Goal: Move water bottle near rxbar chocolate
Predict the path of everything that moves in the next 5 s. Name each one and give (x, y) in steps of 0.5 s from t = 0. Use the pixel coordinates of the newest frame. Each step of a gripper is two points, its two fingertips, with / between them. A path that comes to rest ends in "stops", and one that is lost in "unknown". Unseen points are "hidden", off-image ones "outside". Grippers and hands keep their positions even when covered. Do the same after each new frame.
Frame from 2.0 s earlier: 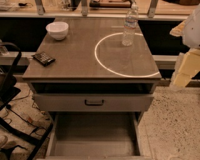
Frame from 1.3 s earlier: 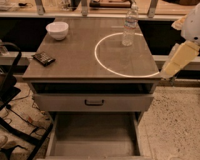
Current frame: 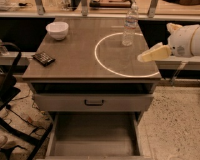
robot gripper: (139, 58)/(168, 25) (136, 52)/(169, 20) (134, 48)/(169, 19) (132, 45)/(167, 20) (126, 35)/(161, 16) (123, 31)/(155, 15) (120, 28)/(150, 15) (121, 25)/(138, 18) (123, 24)/(132, 19) (122, 24)/(130, 19) (121, 23)/(129, 18)

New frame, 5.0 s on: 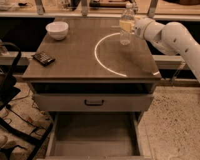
clear plastic water bottle: (127, 24) (123, 18) (119, 14) (110, 22) (102, 30) (90, 34) (80, 36) (72, 37) (63, 37) (61, 38) (61, 38)
robot gripper: (121, 23)/(129, 18) (116, 17)/(124, 12) (112, 14)/(120, 9) (103, 21)/(112, 15) (93, 28)/(104, 22) (81, 33)/(91, 26) (72, 36)/(81, 28) (64, 37)/(73, 28) (56, 38)/(64, 29) (54, 38)/(62, 30) (53, 39)/(61, 30)

